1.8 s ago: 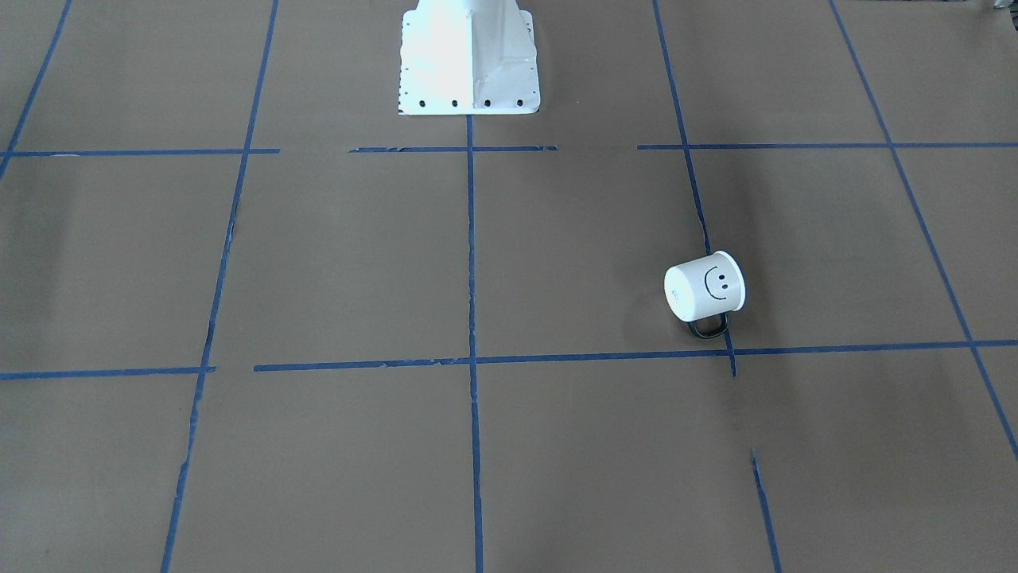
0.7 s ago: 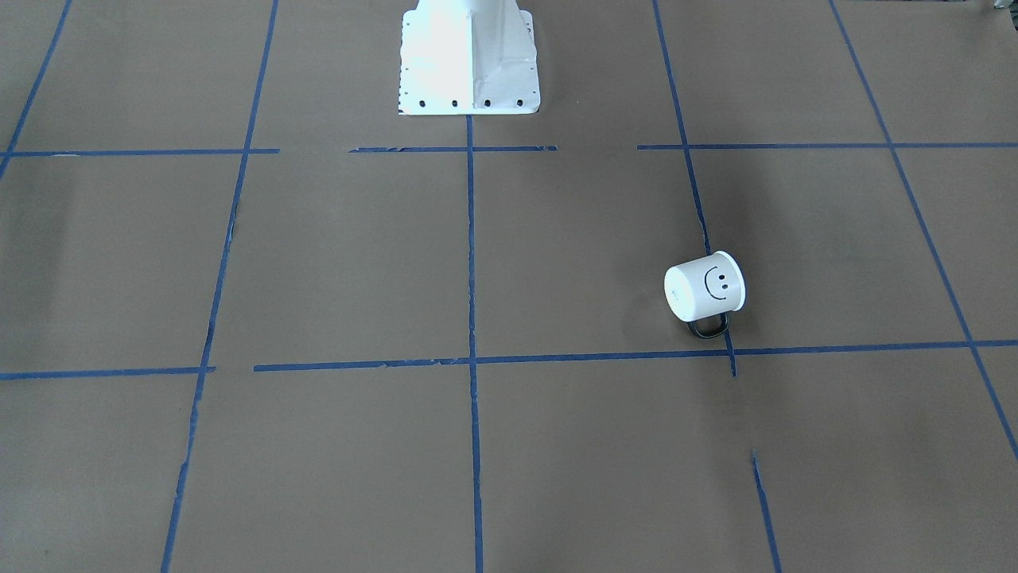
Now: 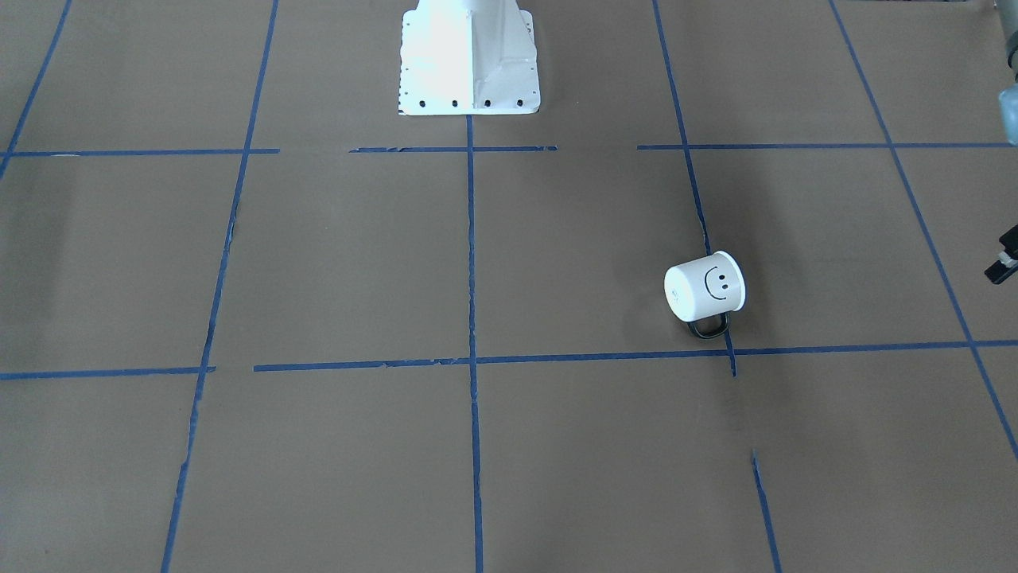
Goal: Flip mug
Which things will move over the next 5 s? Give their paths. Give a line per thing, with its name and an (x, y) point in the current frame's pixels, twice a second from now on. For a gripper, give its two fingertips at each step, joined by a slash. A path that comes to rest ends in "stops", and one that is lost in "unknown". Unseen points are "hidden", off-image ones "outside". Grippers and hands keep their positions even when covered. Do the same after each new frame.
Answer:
robot's left gripper: outside/(996, 280) (957, 289)/(919, 276) (896, 268)/(870, 251) (844, 262)/(828, 244) (798, 258)/(793, 239) (764, 254)/(766, 235) (741, 262)/(743, 244) (726, 268)/(727, 249) (720, 270)/(721, 252) (713, 274)/(712, 258) (703, 270)/(703, 266)

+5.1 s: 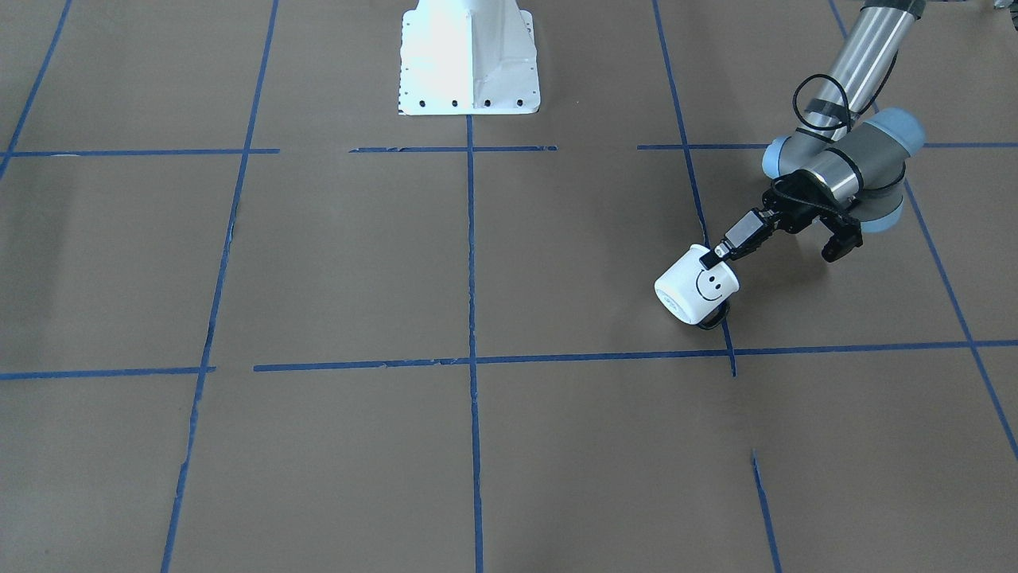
white smiley mug with black handle: (697, 286) (667, 277) (638, 267) (600, 263) (556, 265) (510, 258) (485, 253) (480, 257) stops
robot's left gripper: (702, 268)/(702, 267) (677, 252)/(676, 250) (653, 240)/(652, 239) (582, 252)/(579, 252) (536, 251)/(532, 251) (479, 234)/(474, 234) (428, 240)/(423, 240) (437, 246)/(433, 246) (452, 247)/(448, 246) (454, 241)/(450, 240) (469, 238)/(442, 230)

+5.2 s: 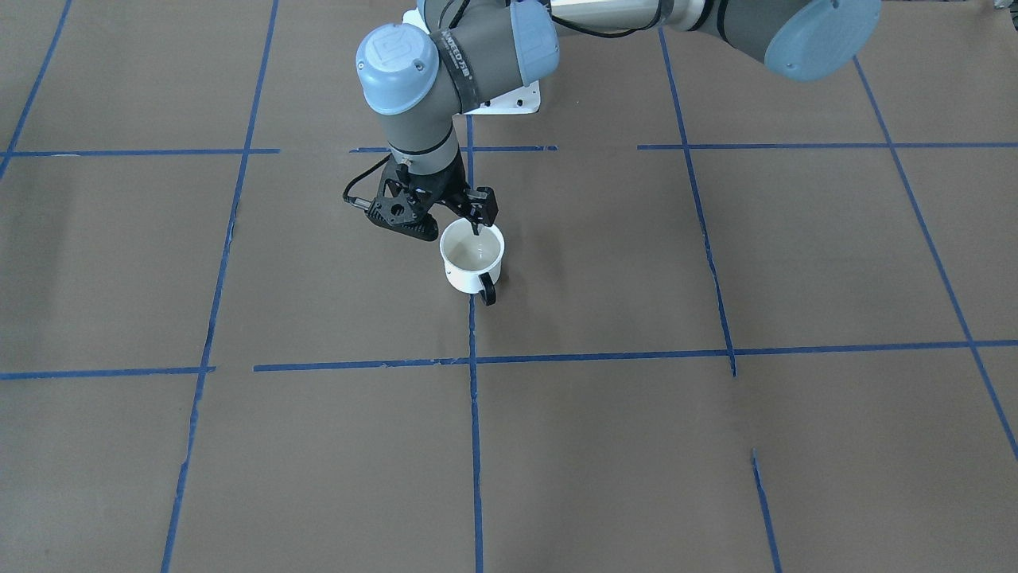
robot's left gripper: (476, 231)/(431, 217) (524, 218)/(459, 199) (624, 240)/(552, 220) (784, 293)/(710, 268) (986, 293)/(906, 276) outside outside outside outside stops

